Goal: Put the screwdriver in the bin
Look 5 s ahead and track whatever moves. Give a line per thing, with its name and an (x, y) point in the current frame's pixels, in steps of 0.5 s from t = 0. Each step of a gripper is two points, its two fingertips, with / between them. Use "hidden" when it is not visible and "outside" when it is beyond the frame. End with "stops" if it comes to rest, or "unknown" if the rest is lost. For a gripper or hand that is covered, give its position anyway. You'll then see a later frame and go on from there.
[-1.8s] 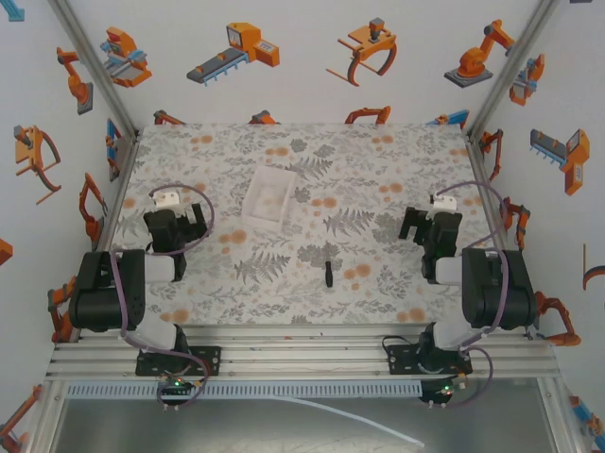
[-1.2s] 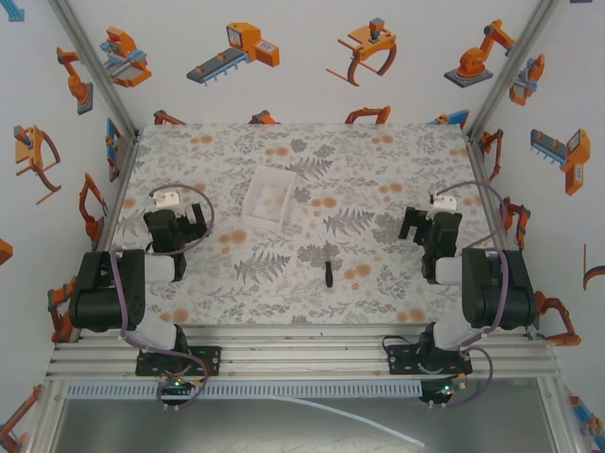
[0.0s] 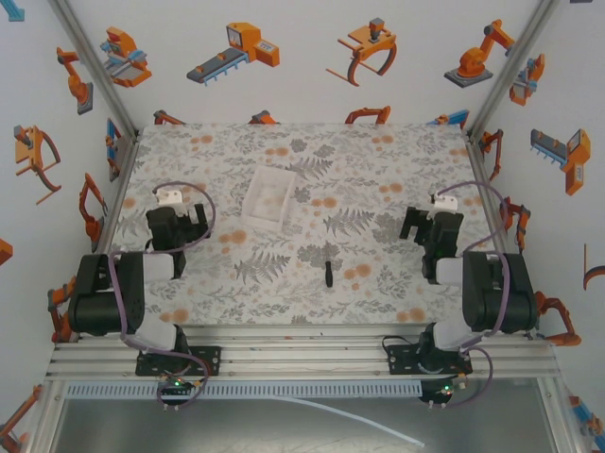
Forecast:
black-handled screwdriver: (328, 267) (328, 267) (328, 267) (328, 267) (328, 267) (328, 267) (328, 267) (330, 266) (329, 255) (311, 227) (285, 201)
left gripper: (199, 205)/(174, 211) (195, 178)/(171, 185) (198, 192)/(175, 196) (200, 205)/(179, 208) (200, 206)/(179, 209) (201, 207)/(179, 210) (202, 208)/(180, 210) (203, 208)/(181, 211) (204, 211)/(182, 214) (205, 216)/(183, 218) (203, 217)/(182, 219)
right gripper: (404, 237)/(444, 247) (408, 220)/(451, 233) (375, 243)/(419, 249) (341, 267)/(388, 265) (327, 276)/(360, 273) (319, 282)/(342, 278) (321, 282)/(338, 279) (325, 281)/(336, 279) (324, 271)/(335, 269) (307, 244)/(318, 242) (280, 218)/(292, 216)

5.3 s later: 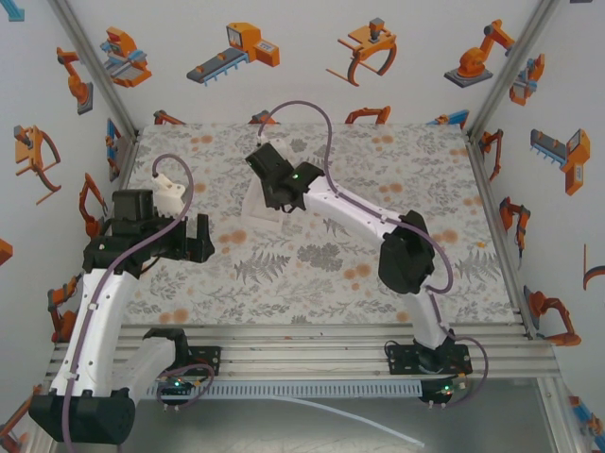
black-handled screwdriver: (275, 192) (269, 194) (269, 196) (268, 198) stops
left gripper: (202, 214)/(181, 217) (202, 214)/(181, 217) (202, 214)/(181, 217) (202, 214)/(180, 217) (202, 213)/(180, 216) (201, 213)/(180, 215) (201, 206)/(179, 209) (198, 199)/(176, 203) (184, 195)/(162, 202) (179, 201)/(156, 211) (183, 207)/(161, 217)
right gripper: (269, 207)/(281, 205) (264, 209)/(275, 207) (263, 209)/(274, 207) (262, 207)/(276, 205) (260, 204)/(279, 202) (258, 201)/(283, 199) (282, 197)/(325, 193) (336, 224)/(387, 220) (376, 236)/(428, 240) (397, 238)/(448, 250) (405, 241)/(454, 255)

